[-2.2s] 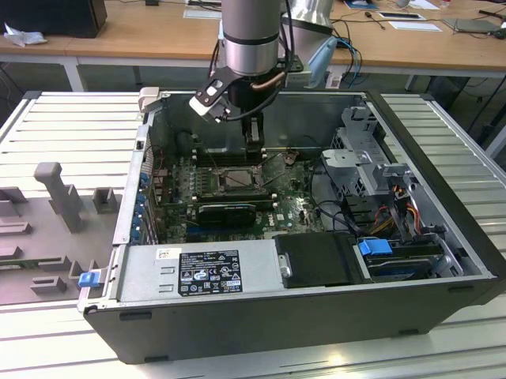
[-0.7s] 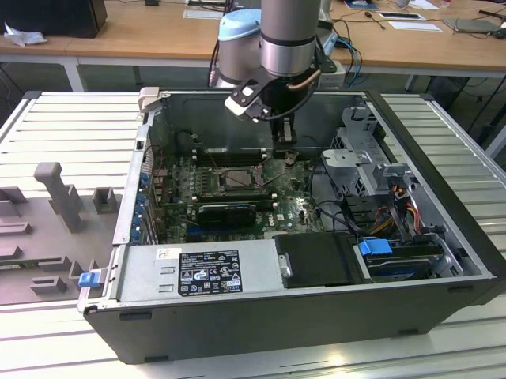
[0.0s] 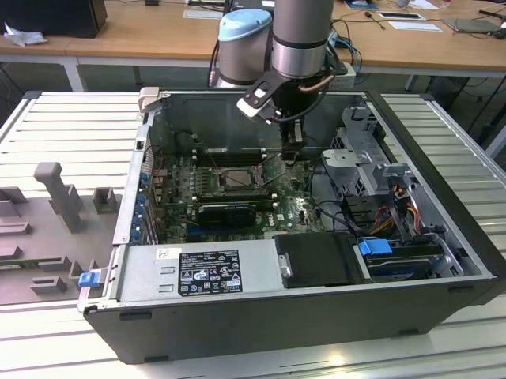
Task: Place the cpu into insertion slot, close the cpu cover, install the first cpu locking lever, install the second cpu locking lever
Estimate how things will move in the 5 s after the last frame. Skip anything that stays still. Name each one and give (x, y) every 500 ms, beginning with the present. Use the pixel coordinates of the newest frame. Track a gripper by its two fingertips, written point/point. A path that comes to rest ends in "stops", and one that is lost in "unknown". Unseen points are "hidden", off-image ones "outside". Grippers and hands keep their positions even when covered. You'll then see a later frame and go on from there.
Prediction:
metal CPU cover: (272, 168) (272, 168) (272, 168) (271, 167) (269, 167) (266, 166) (263, 166) (260, 165) (258, 165) (254, 167) (243, 175)
gripper: (289, 160)/(289, 160) (294, 162)/(294, 161) (294, 164)/(294, 164) (292, 164)/(292, 164) (286, 164)/(286, 164) (284, 165)/(284, 164) (280, 165)/(280, 164) (275, 165)/(275, 164) (270, 165)/(270, 165) (266, 165)/(266, 165) (263, 165)/(263, 165)

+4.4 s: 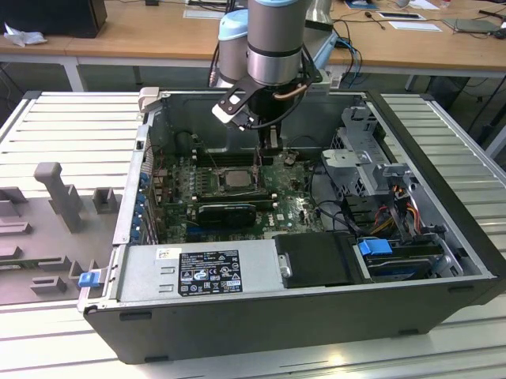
metal CPU cover: (256, 165) (245, 173) (239, 178) stops
gripper: (267, 165)/(267, 165) (264, 165)/(264, 165) (262, 165)/(262, 165) (261, 165)/(261, 165) (259, 165)/(259, 165) (254, 165)/(254, 165) (251, 165)/(251, 165) (247, 169)/(247, 169) (243, 170)/(243, 170) stops

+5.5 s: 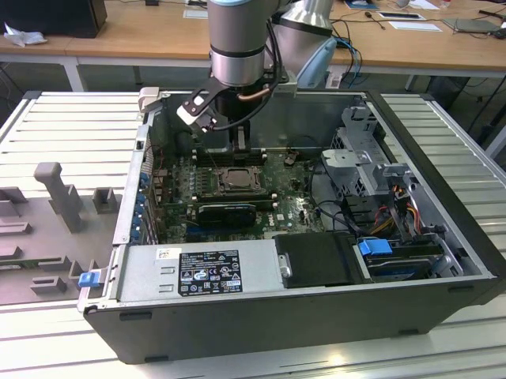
gripper: (239, 167)/(239, 166) (240, 163)/(240, 163) (240, 157)/(240, 157) (240, 154)/(240, 154) (239, 157)/(239, 157) stops

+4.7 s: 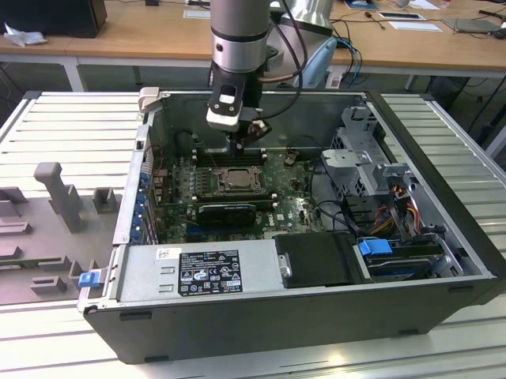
gripper: (237, 156)/(236, 156) (236, 156)/(236, 156) (236, 156)/(235, 156) (235, 156)/(235, 156) (234, 156)/(234, 156) (234, 156)/(234, 156) (233, 156)/(233, 156) (233, 157)/(233, 157) (232, 157)/(232, 157) (226, 158)/(226, 158) (224, 159)/(223, 159)

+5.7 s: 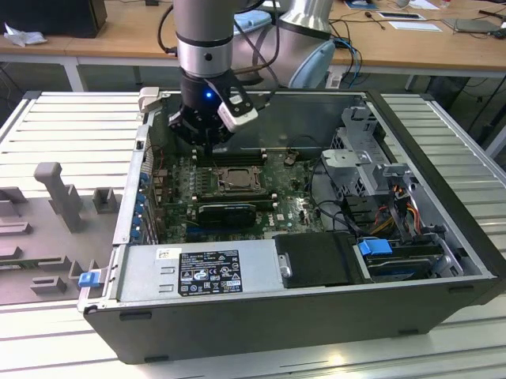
CPU locking lever: (211, 158) (211, 158) (211, 158) (212, 158) (213, 158) (214, 158) (215, 158) (216, 158) (222, 159) (227, 160) (233, 161)
gripper: (208, 160)/(208, 160) (201, 159)/(200, 159) (198, 155)/(198, 155) (199, 151)/(199, 151) (203, 151)/(203, 151) (205, 151)/(205, 151) (207, 151)/(206, 151) (209, 151)/(209, 151) (212, 152)/(212, 152) (216, 152)/(216, 152) (220, 152)/(220, 152)

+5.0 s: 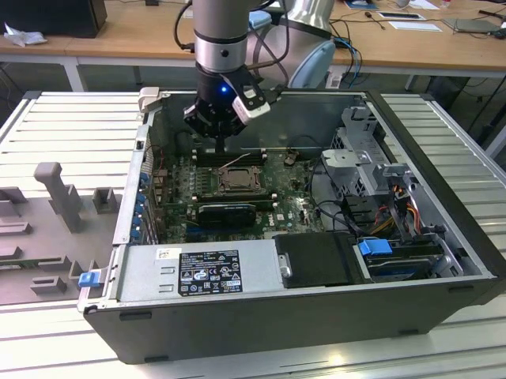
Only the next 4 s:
gripper: (220, 152)/(220, 152) (226, 152)/(226, 152) (231, 152)/(231, 152) (234, 154)/(233, 154) (234, 157)/(234, 157) (234, 157)/(234, 157) (234, 156)/(234, 156) (237, 157)/(237, 157) (242, 159)/(241, 159)

